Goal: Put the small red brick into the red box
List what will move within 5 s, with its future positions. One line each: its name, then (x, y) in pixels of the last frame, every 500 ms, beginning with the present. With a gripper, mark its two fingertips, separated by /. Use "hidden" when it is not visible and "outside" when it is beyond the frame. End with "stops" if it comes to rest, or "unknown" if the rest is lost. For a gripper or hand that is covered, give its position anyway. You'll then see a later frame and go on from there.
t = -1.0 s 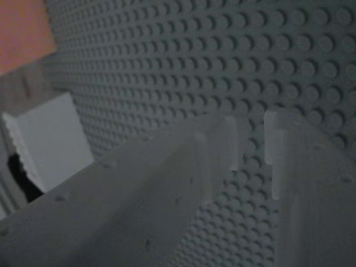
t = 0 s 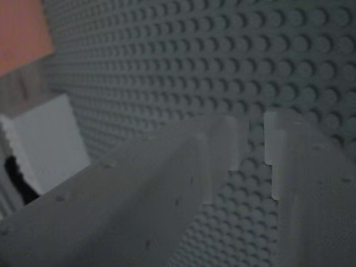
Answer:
small red brick: hidden hidden (61, 6) (128, 28) (211, 57) (234, 83) (216, 109) (218, 115) (220, 121) (222, 127) (222, 127)
gripper: (240, 117)/(270, 111) (221, 115)/(270, 112) (201, 113)/(270, 112) (181, 112)/(270, 112) (162, 111)/(270, 111) (152, 111)/(270, 111) (148, 111)/(270, 111) (161, 112)/(270, 111) (173, 112)/(270, 112) (186, 112)/(270, 112) (186, 112)/(270, 112)

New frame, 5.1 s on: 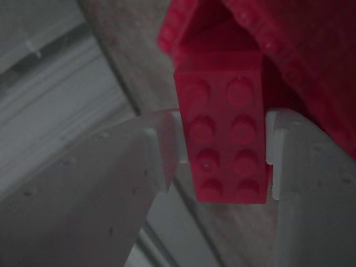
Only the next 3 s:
gripper: (186, 112)/(270, 112) (160, 111)/(270, 111) (198, 114)/(270, 111) (241, 117)/(270, 111) stops

